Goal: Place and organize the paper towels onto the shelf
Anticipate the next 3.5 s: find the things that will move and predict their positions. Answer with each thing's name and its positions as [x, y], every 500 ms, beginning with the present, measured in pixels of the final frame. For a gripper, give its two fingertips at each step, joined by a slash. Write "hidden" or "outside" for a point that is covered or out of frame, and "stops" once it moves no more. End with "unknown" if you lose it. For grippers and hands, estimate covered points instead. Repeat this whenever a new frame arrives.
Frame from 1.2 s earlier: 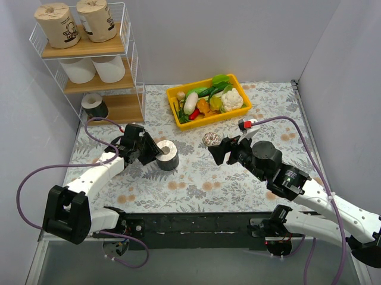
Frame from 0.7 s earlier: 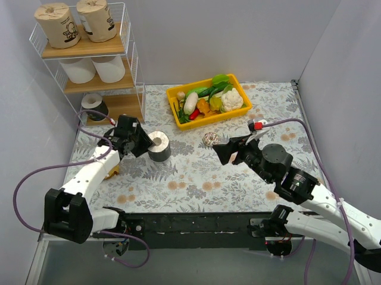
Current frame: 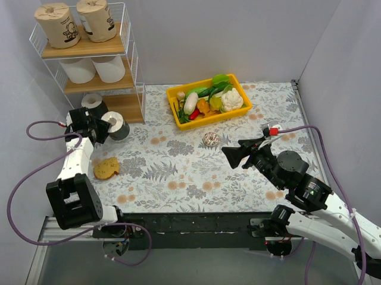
black-wrapped paper towel roll: [115, 126] [116, 112] [120, 106] [119, 103] stops
robot's left gripper: [107, 133]/[110, 125] [110, 120]/[111, 113] [115, 110]/[116, 103] [113, 110]/[115, 98] [112, 121]/[114, 102] [113, 119]/[122, 100] [177, 130]/[190, 129] [177, 137]/[186, 148]
robot's right gripper: [222, 147]/[238, 141] [226, 148]/[241, 141] [224, 147]/[240, 140] [224, 146]/[240, 139] [235, 145]/[253, 138] [249, 150]/[269, 145] [244, 153]/[263, 148] [246, 154]/[262, 147]

